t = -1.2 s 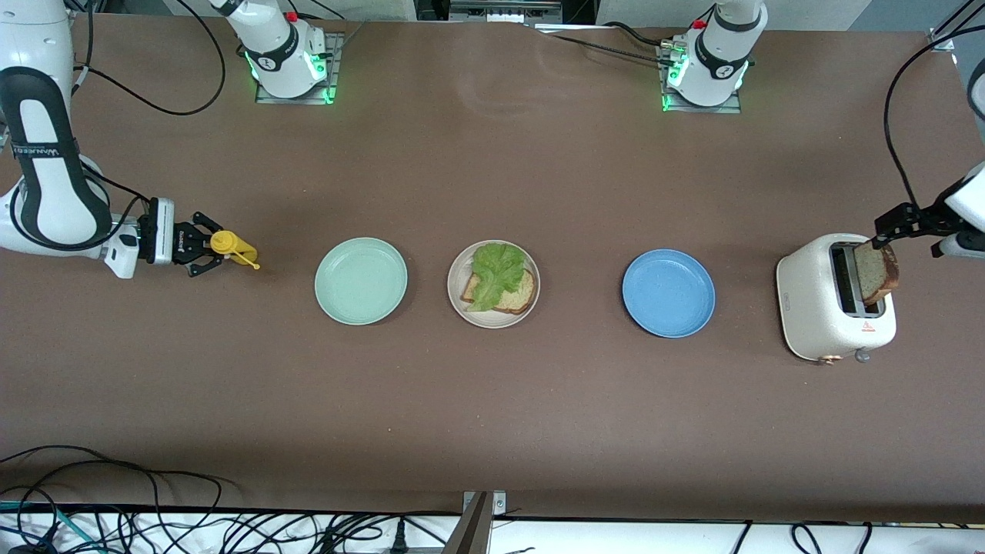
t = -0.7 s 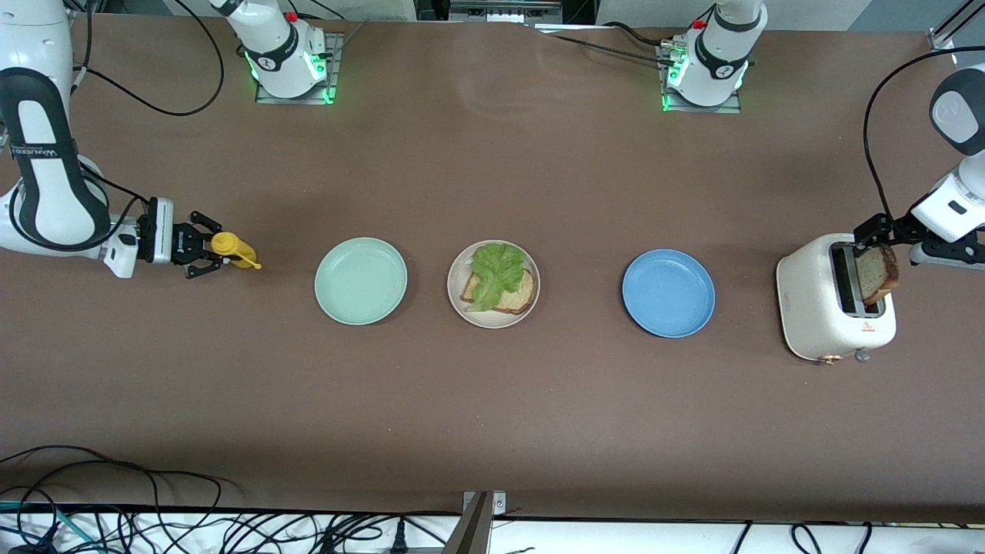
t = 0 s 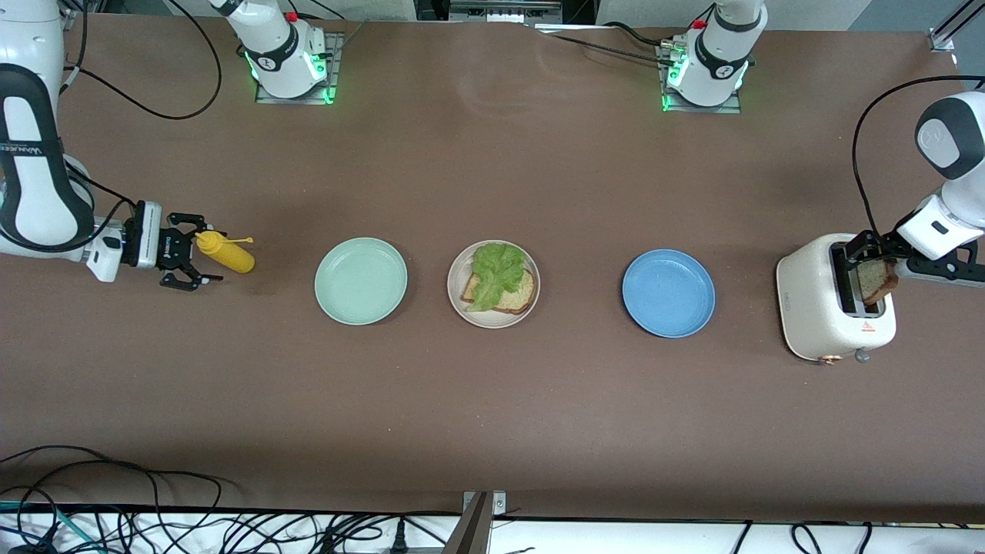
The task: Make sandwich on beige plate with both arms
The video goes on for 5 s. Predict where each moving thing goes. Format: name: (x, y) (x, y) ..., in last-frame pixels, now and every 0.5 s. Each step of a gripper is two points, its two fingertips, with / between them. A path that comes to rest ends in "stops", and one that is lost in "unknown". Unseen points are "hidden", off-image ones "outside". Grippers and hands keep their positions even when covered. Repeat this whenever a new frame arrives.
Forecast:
slice of toast bread: (876, 275) (876, 275) (877, 273) (882, 261) (854, 243) (745, 226) (628, 246) (517, 278) (465, 274) (486, 285) (484, 276)
robot's left gripper: (850, 266)/(893, 272) (871, 270)/(879, 271) (877, 268)/(882, 268) (888, 258)/(893, 259) (877, 230)/(882, 232) (757, 220)/(761, 221) (635, 235)/(638, 237) (527, 276)/(530, 277) (477, 273)/(479, 274) (500, 288)/(502, 289) (496, 274)/(497, 276)
robot's right gripper: (222, 276)/(225, 236) (204, 283)/(209, 242) (168, 287)/(176, 244) (129, 288)/(140, 243) (96, 278)/(115, 233) (68, 260)/(105, 223) (68, 238)/(122, 219) (97, 249)/(154, 238) (106, 253)/(162, 241) stops

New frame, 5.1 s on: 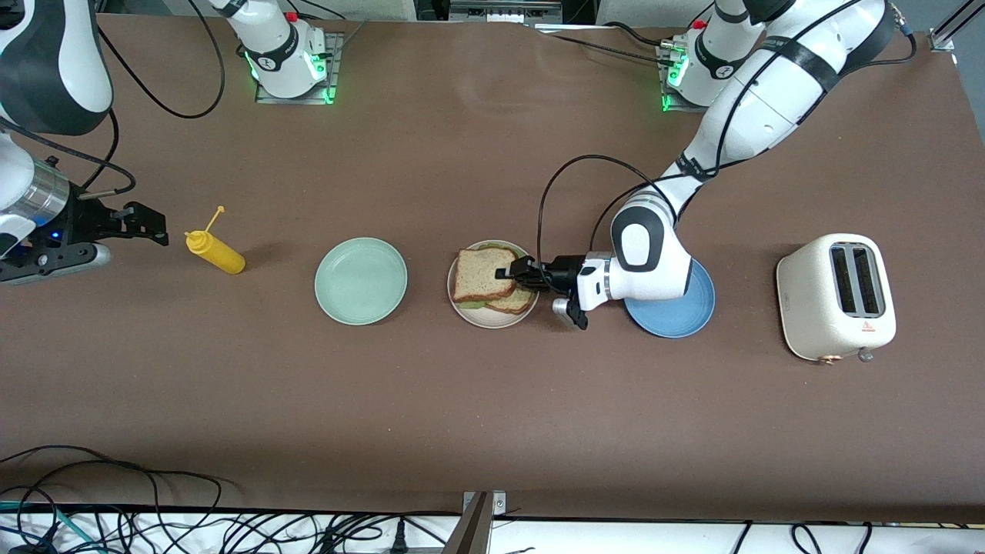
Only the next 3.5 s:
robot's left gripper: (496, 274)/(498, 276) (508, 282)/(518, 292) (515, 279)/(532, 298) (567, 261)/(595, 281) (664, 240)/(705, 260) (740, 239)/(796, 256) (811, 208)/(879, 218) (815, 190)/(883, 198)

